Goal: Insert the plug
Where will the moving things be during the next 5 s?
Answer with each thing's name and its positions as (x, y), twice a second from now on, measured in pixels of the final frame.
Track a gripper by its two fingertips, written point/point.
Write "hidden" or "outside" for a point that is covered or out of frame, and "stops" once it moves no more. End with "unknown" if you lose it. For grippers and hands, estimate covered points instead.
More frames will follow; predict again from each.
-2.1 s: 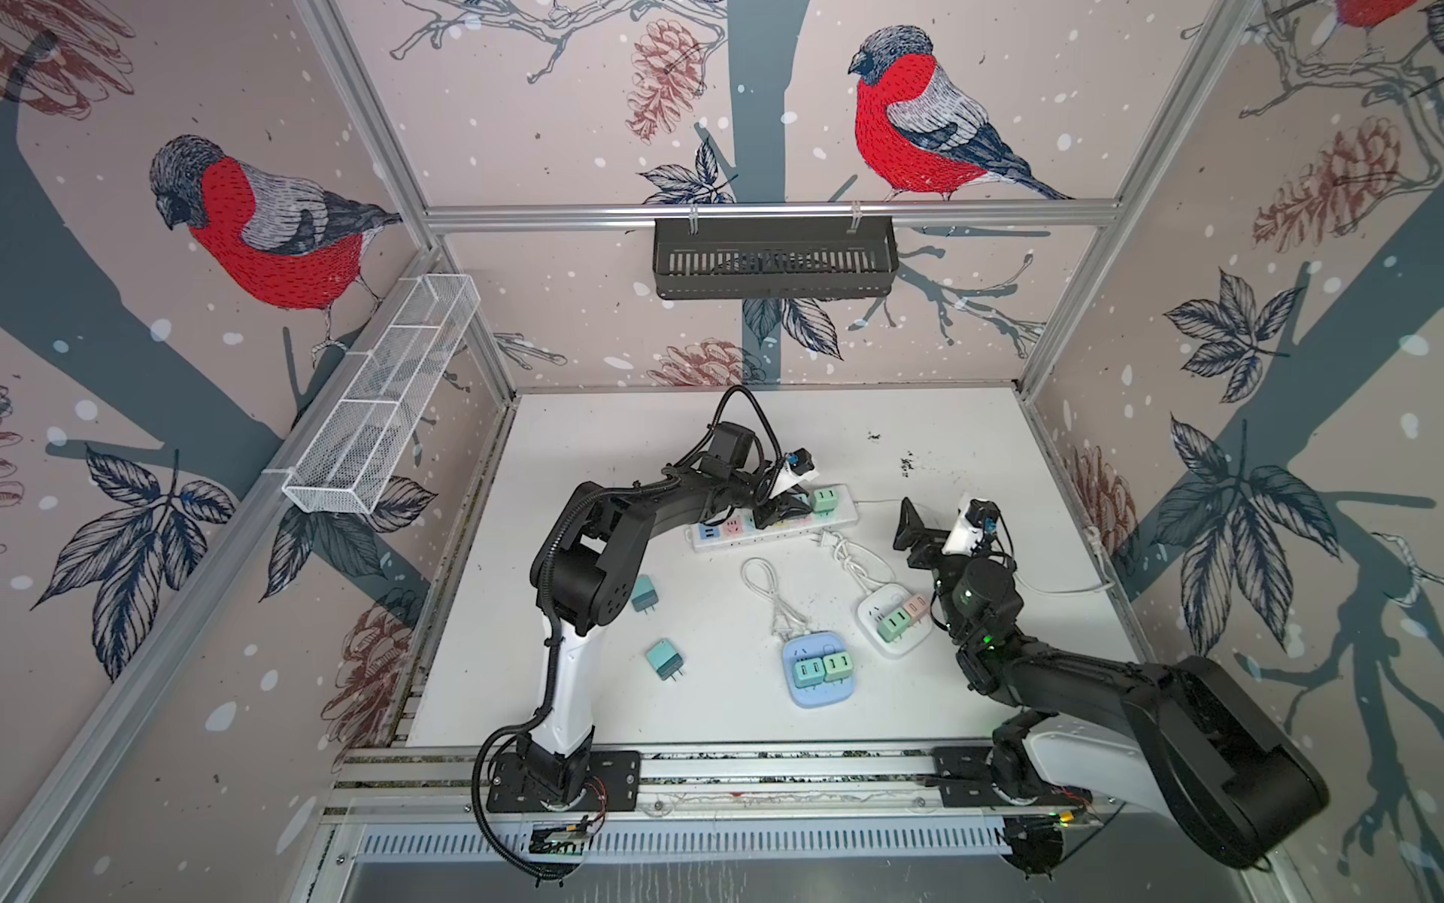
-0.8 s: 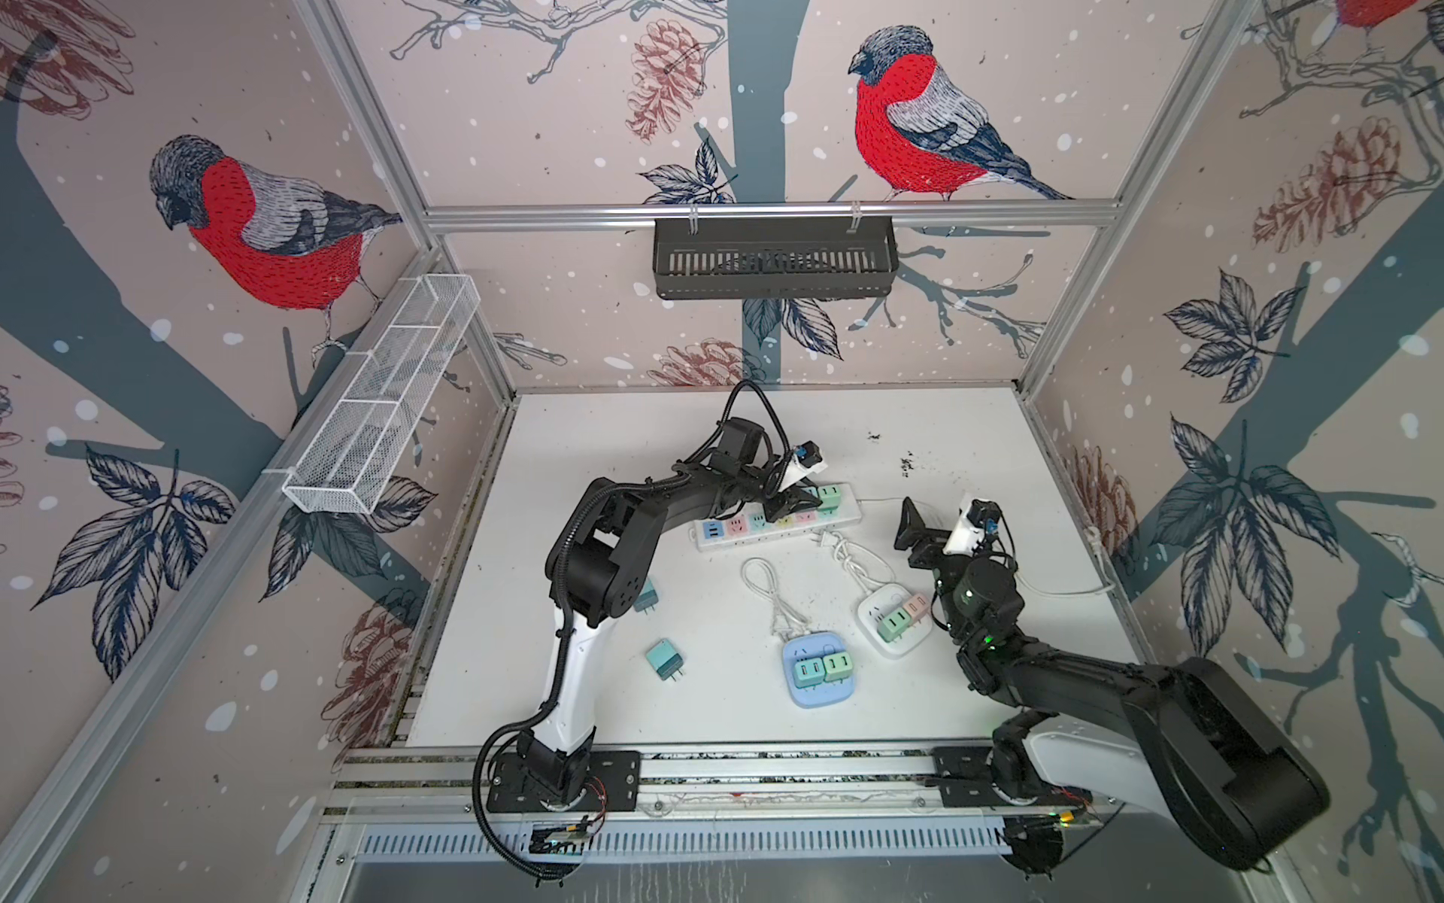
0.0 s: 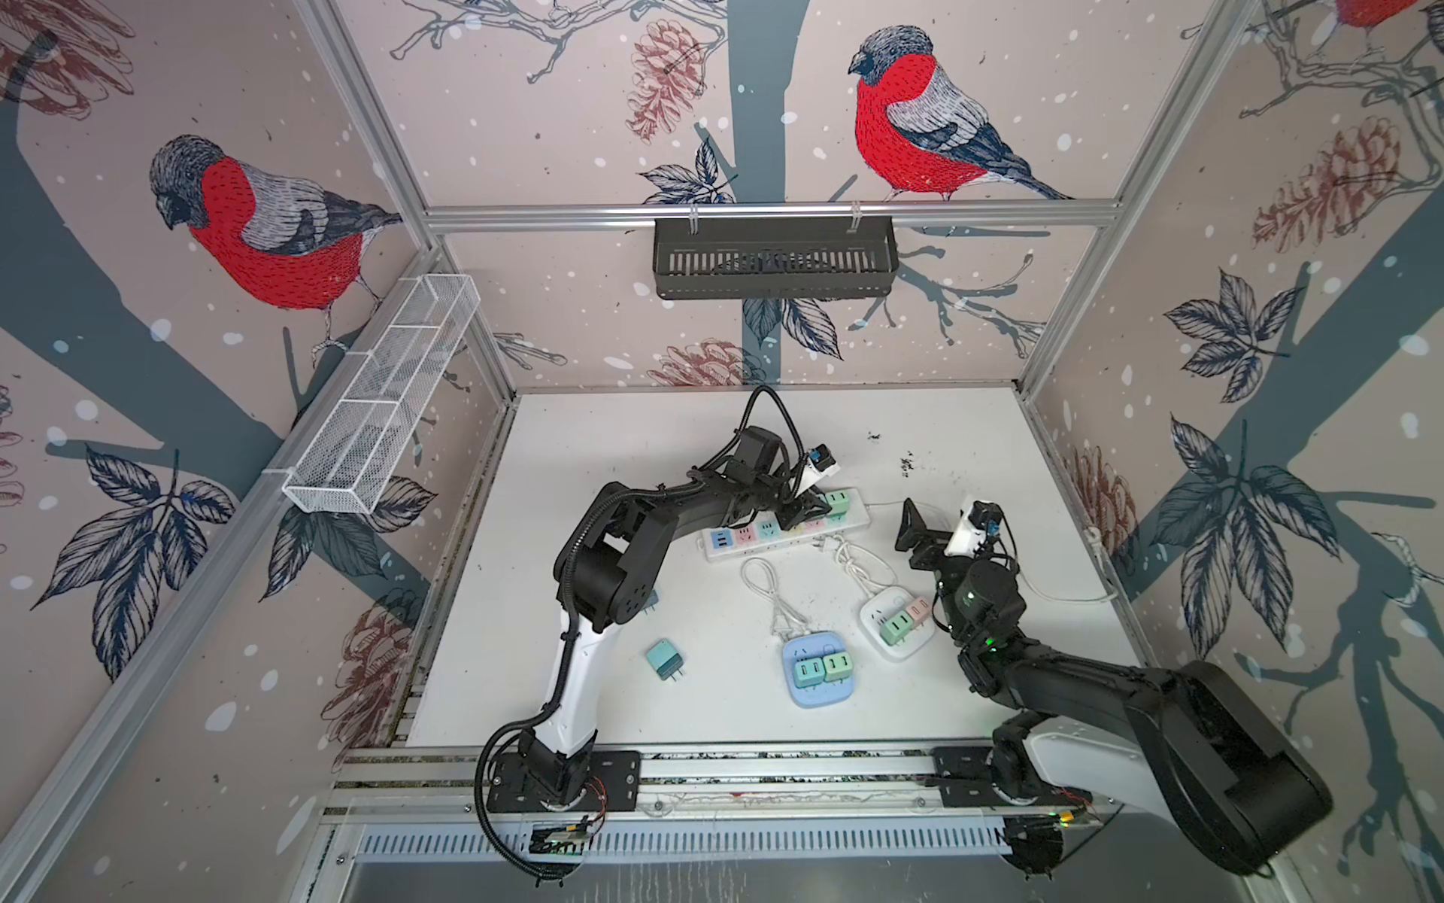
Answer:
teal plug: (663, 659) (663, 659) (663, 659) (663, 659) (663, 659) (663, 659) (663, 659) hidden hidden (690, 643) (786, 564)
left gripper: (828, 510)/(819, 494) (830, 512)/(819, 494) (829, 512)/(795, 466) (766, 519)/(715, 475) (668, 542)/(597, 537) (634, 542)/(557, 557) (604, 545)/(520, 549) (603, 553)/(519, 550) (614, 563)/(532, 554) (615, 555)/(533, 546) (616, 533)/(540, 522)
right gripper: (907, 499)/(972, 503) (907, 501)/(974, 505) (907, 501)/(975, 504) (899, 484)/(967, 483) (837, 504)/(898, 490) (746, 588)/(805, 551) (684, 667)/(713, 615) (664, 683)/(683, 637) (660, 676)/(676, 644) (678, 661)/(693, 638) (773, 570)/(803, 553)

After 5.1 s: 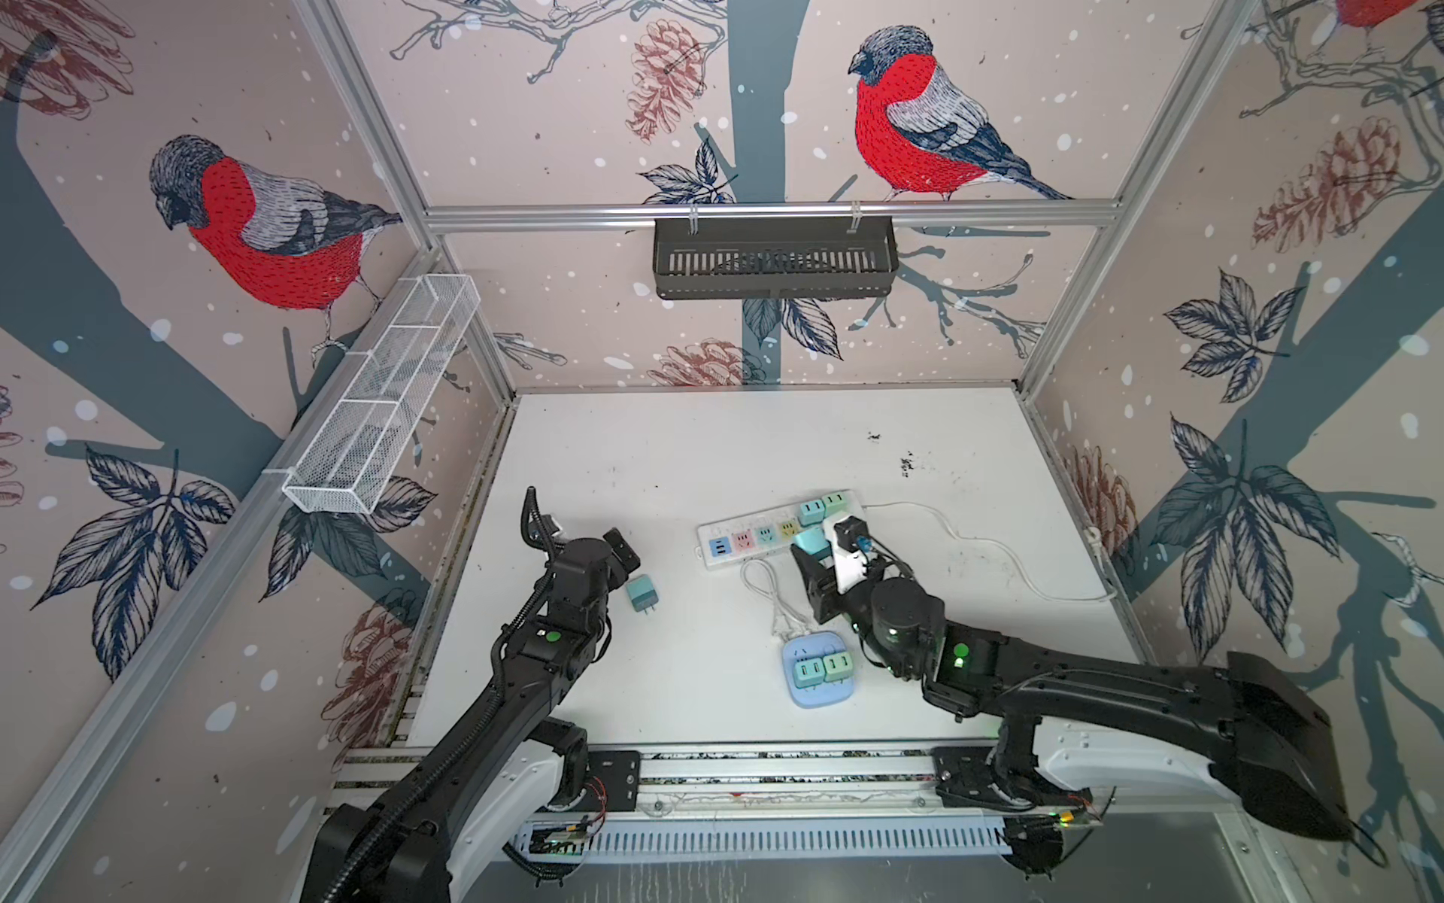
teal plug: (810, 544) (866, 542) (862, 542) (850, 550) (824, 575) (807, 590) (803, 591) (803, 587) (715, 528) (713, 540) hidden
left gripper: (616, 528)/(541, 517) (627, 526)/(555, 521) (663, 534)/(608, 534) (721, 551)/(679, 544) (775, 577)/(742, 560) (801, 596)/(778, 573) (805, 601)/(792, 578) (808, 596)/(792, 576) (729, 533)/(708, 521) (724, 544)/(704, 528) (738, 576)/(726, 553)
right gripper: (794, 549)/(828, 533) (851, 546)/(882, 535) (846, 546)/(877, 535) (834, 556)/(866, 541) (811, 585)/(837, 565) (798, 602)/(818, 578) (797, 603)/(815, 578) (797, 611)/(815, 563) (810, 589)/(855, 533) (853, 546)/(909, 517) (911, 519)/(977, 519)

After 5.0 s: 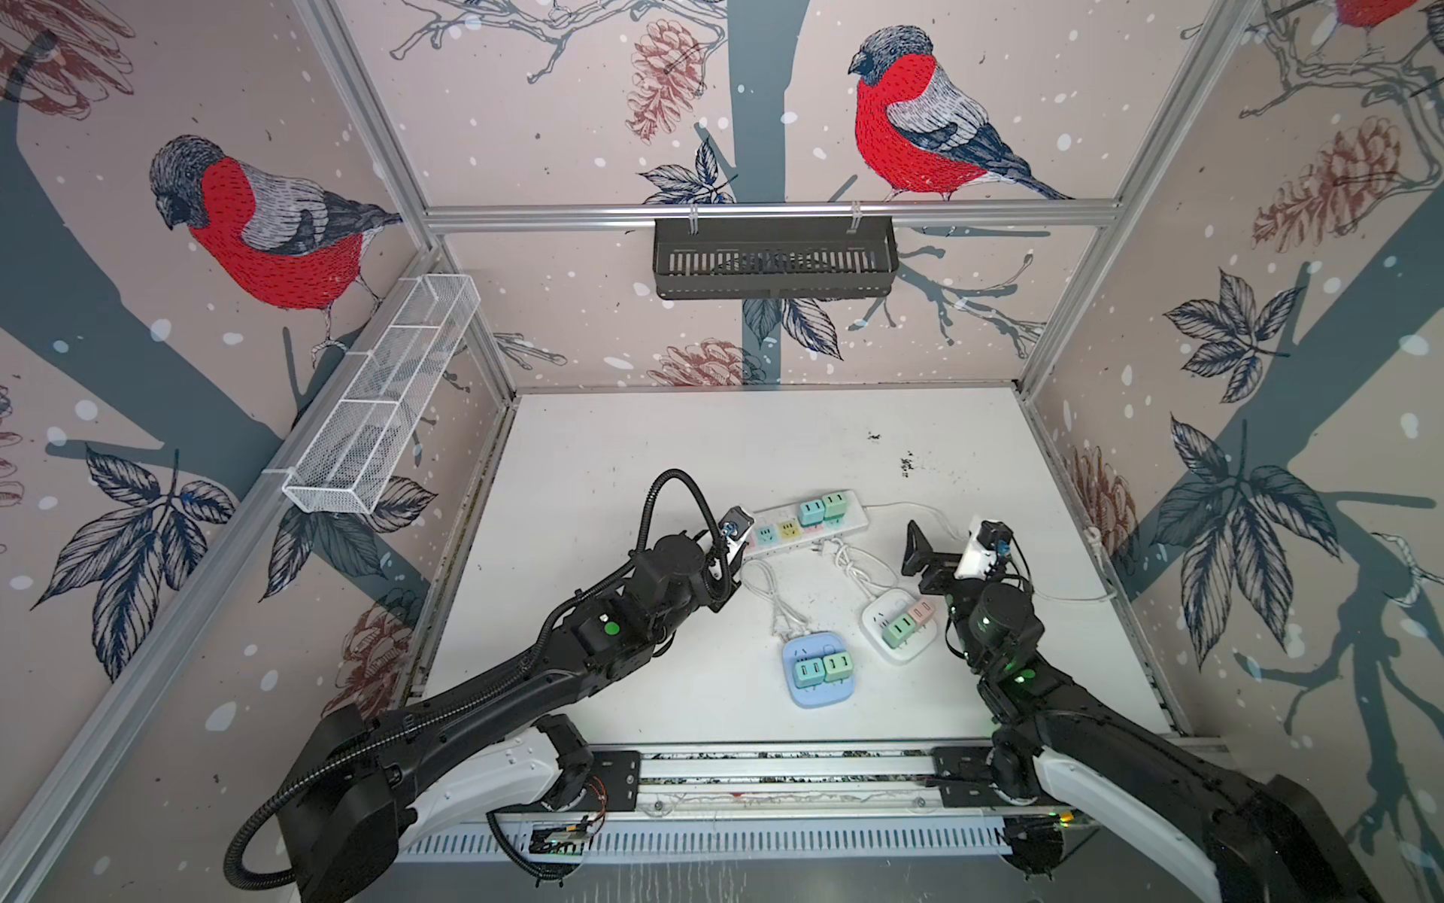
left gripper: (738, 576)/(726, 553) (742, 576)/(733, 555) (749, 559)/(740, 541) (764, 541)/(755, 523) (780, 529)/(773, 511) (789, 528)/(781, 510) (793, 525)/(784, 509) (796, 535)/(782, 503) (783, 512)/(748, 466) (714, 507)/(658, 482) (647, 518)/(575, 522)

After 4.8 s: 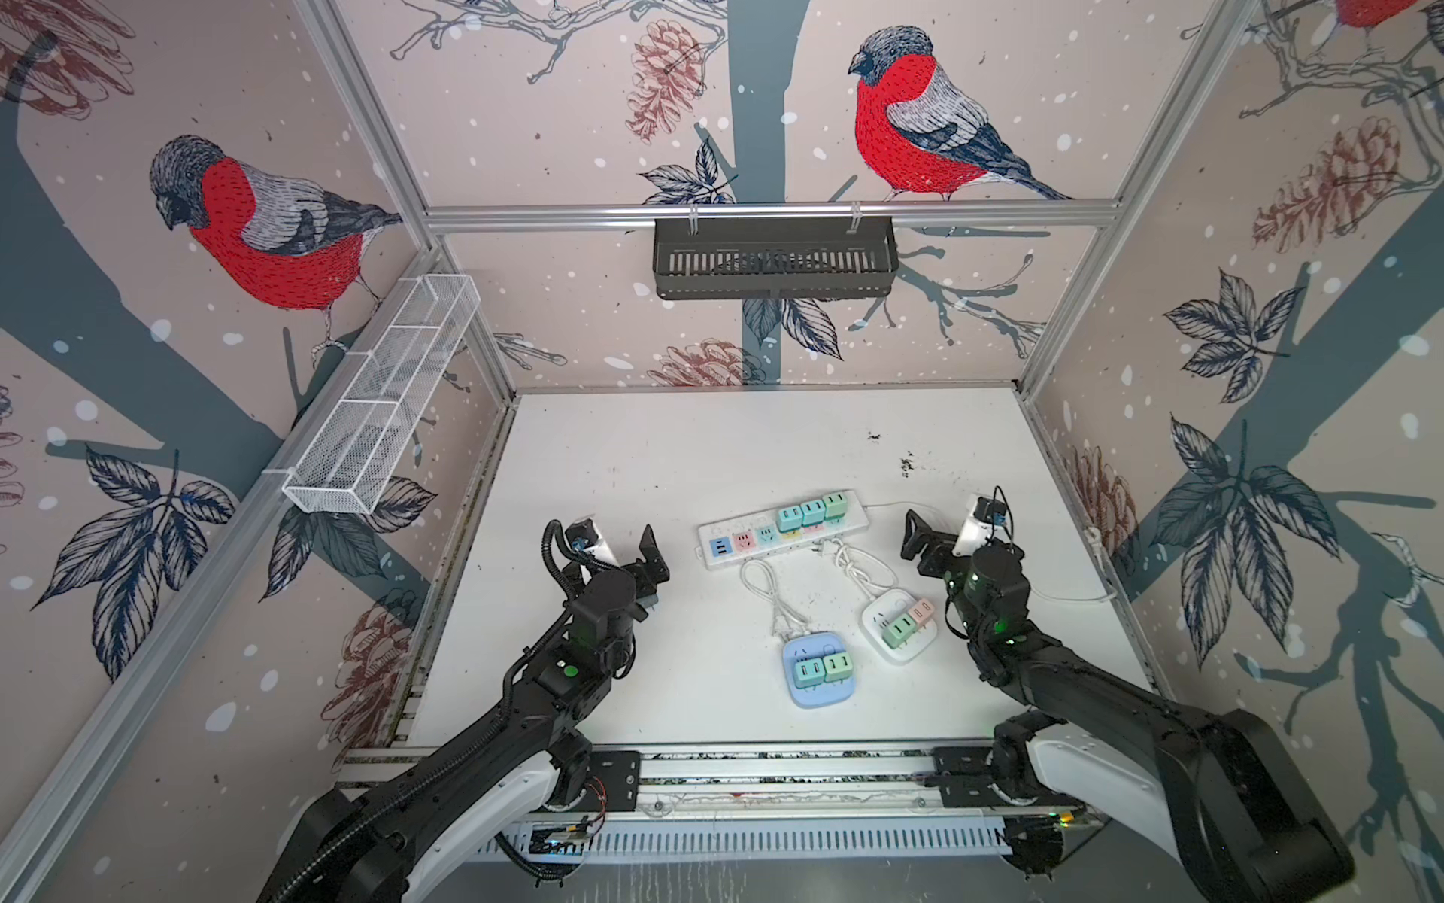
left gripper: (647, 524)/(582, 524) (635, 512)/(552, 527) (595, 521)/(507, 561) (564, 531)/(488, 573) (551, 535)/(483, 564) (548, 535)/(476, 564) (547, 535)/(476, 564) (546, 535)/(476, 565) (546, 535)/(474, 567) (546, 535)/(474, 567) (558, 530)/(476, 565)
right gripper: (909, 510)/(979, 499) (871, 512)/(932, 494) (784, 539)/(837, 510) (703, 572)/(748, 537) (655, 582)/(694, 550) (638, 593)/(671, 563) (629, 604)/(657, 572) (626, 605)/(649, 577) (631, 605)/(648, 581) (634, 605)/(650, 582) (649, 600)/(667, 577)

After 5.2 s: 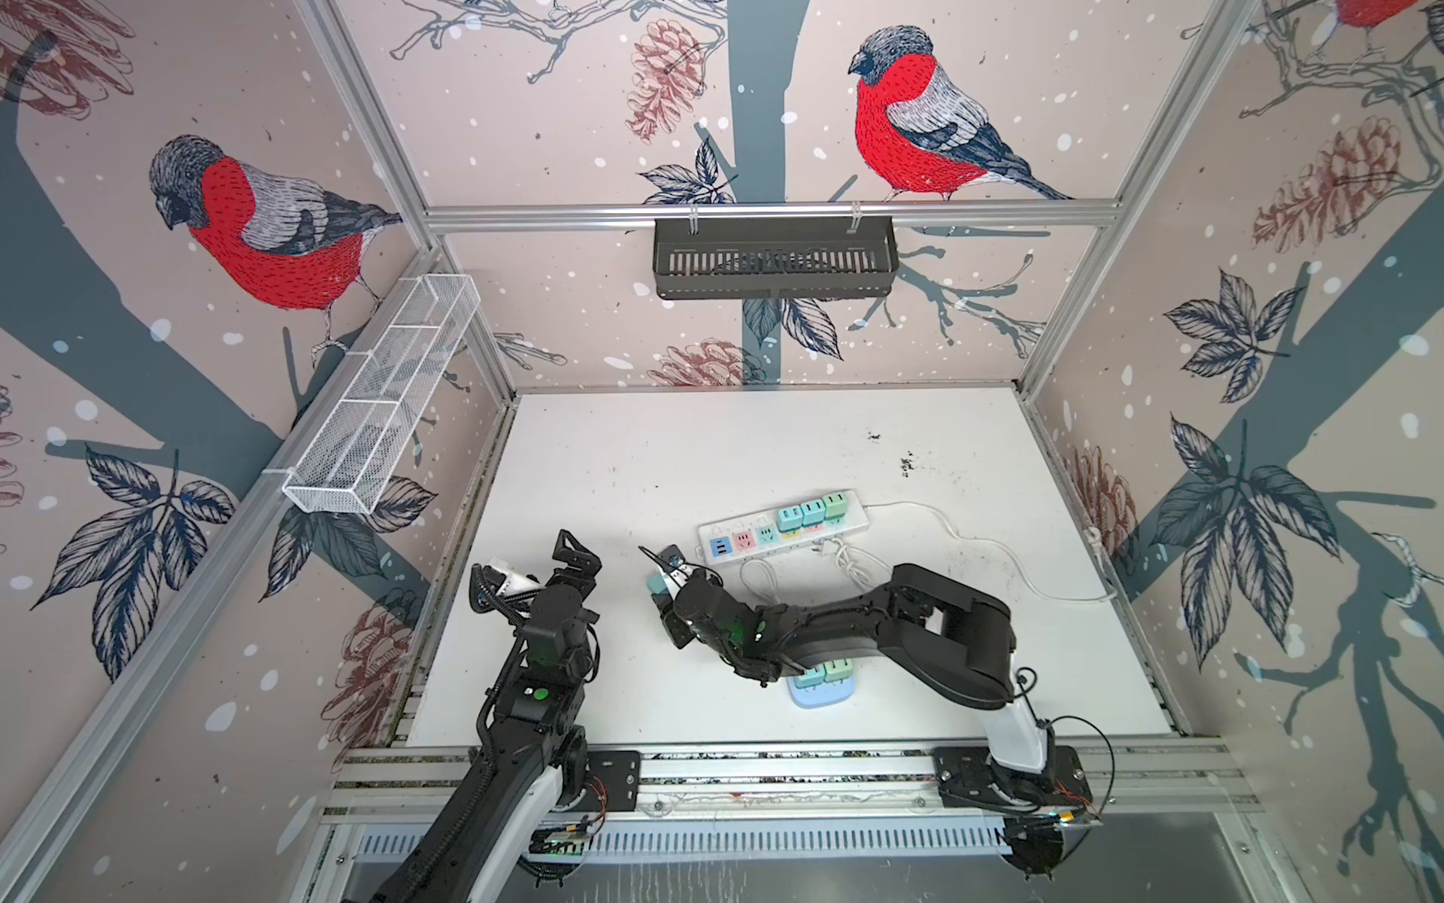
teal plug: (661, 587) (736, 564) (810, 553) (826, 564) (814, 576) (805, 584) (798, 581) (760, 578) (728, 605) hidden hidden
left gripper: (562, 528)/(476, 564) (618, 508)/(573, 531) (704, 531)/(666, 528) (767, 569)/(736, 542) (794, 588)/(771, 558) (813, 597)/(793, 568) (809, 591)/(791, 569) (773, 586)/(754, 567) (738, 614)/(725, 594) (726, 598)/(716, 579) (724, 580)/(714, 562)
right gripper: (654, 598)/(672, 576) (726, 576)/(749, 555) (799, 562)/(824, 546) (810, 571)/(839, 555) (803, 587)/(828, 567) (797, 598)/(820, 573) (791, 605)/(815, 572) (799, 600)/(843, 560) (844, 555)/(899, 534) (876, 540)/(935, 530) (906, 533)/(966, 529)

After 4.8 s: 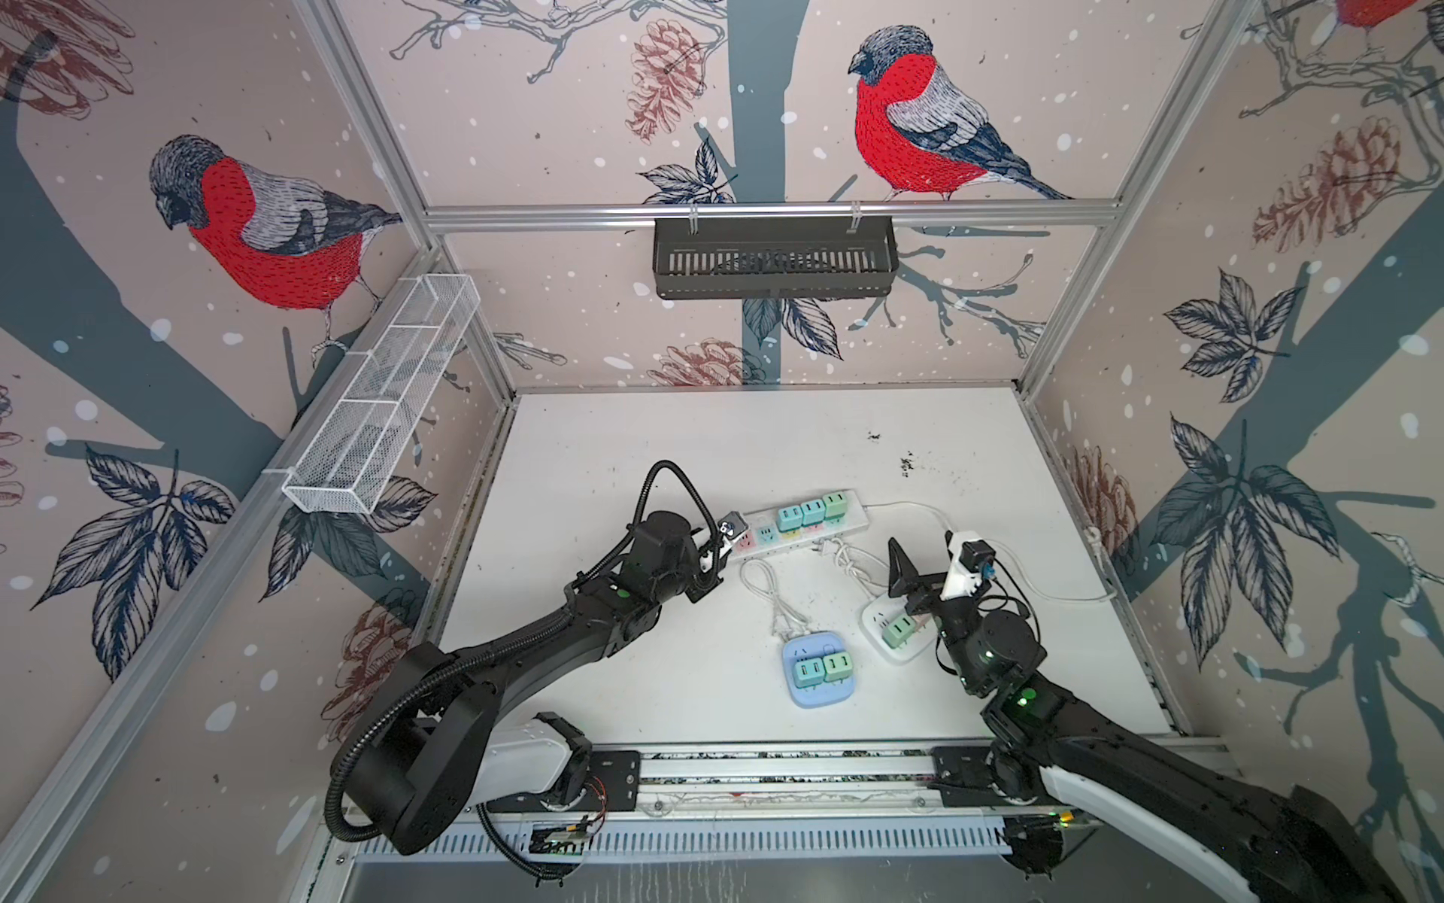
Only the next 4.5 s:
teal plug: hidden hidden hidden (742, 532) (757, 529) (765, 526) (770, 524) stops
left gripper: (722, 580)/(713, 562) (727, 572)/(719, 554) (735, 553)/(727, 535) (748, 536)/(737, 519) (764, 535)/(754, 517) (772, 533)/(762, 516) (778, 530)/(768, 514) (785, 529)/(773, 514) (790, 540)/(768, 503) (768, 526)/(731, 480)

